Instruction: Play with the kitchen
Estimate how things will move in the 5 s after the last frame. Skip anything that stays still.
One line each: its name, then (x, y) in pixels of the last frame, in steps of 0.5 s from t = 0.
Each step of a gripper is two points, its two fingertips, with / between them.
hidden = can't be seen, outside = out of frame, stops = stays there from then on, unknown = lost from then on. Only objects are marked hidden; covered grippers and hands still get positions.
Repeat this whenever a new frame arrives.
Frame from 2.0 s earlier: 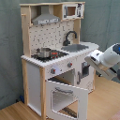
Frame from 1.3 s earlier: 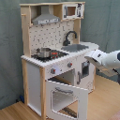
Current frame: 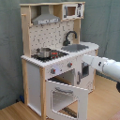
gripper: (85, 58)/(95, 61) (84, 61)/(94, 62) (85, 64)/(94, 65) (86, 66)/(95, 66) (88, 67)/(96, 66) (88, 67)/(96, 66) (86, 67)/(94, 66) (84, 66)/(92, 65) (82, 65)/(89, 64) (79, 64)/(86, 63) (77, 64)/(84, 63)

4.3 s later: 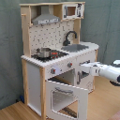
gripper: (80, 64)/(87, 63) (78, 64)/(84, 63) (76, 65)/(82, 63) (74, 65)/(80, 63) (70, 66)/(76, 63) (66, 66)/(73, 64) (69, 65)/(69, 65) stops

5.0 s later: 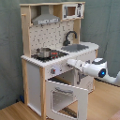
gripper: (69, 65)/(69, 65) (69, 65)/(69, 65) (69, 65)/(69, 65) (69, 65)/(69, 65) (68, 62)/(71, 69) (69, 63)/(72, 70) (71, 63)/(74, 71) (73, 63)/(76, 71) (76, 61)/(79, 69) (79, 57)/(81, 65) (81, 51)/(83, 60)

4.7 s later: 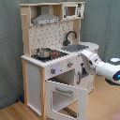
gripper: (79, 55)/(81, 63) (81, 49)/(84, 58) (84, 45)/(87, 53) (85, 41)/(89, 49) (87, 36)/(91, 43) (88, 32)/(93, 39) (90, 27)/(95, 34) (91, 22)/(96, 28) (92, 19)/(97, 24) (90, 18)/(96, 22) (87, 19)/(93, 22)

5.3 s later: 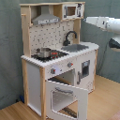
gripper: (86, 20)/(92, 22) (85, 19)/(92, 20) (85, 17)/(91, 18) (82, 15)/(88, 15) (79, 13)/(86, 13) (76, 13)/(83, 13) (73, 15)/(80, 14) (71, 15)/(77, 14) (68, 15)/(74, 14) (65, 16)/(72, 15) (63, 15)/(70, 15)

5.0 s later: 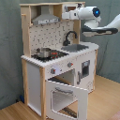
white toy microwave door: (72, 11) (72, 11) (72, 11) (73, 11) (74, 11) (75, 11) (76, 11) (77, 11) stops
gripper: (63, 15)/(70, 15) (62, 16)/(69, 15) (65, 15)/(65, 15) (67, 15)/(67, 15) (69, 15)/(69, 15) (71, 15)/(71, 15) (73, 15)/(73, 15) (76, 14)/(76, 14) (77, 13)/(77, 13) (76, 11)/(82, 11) (83, 3)/(90, 3)

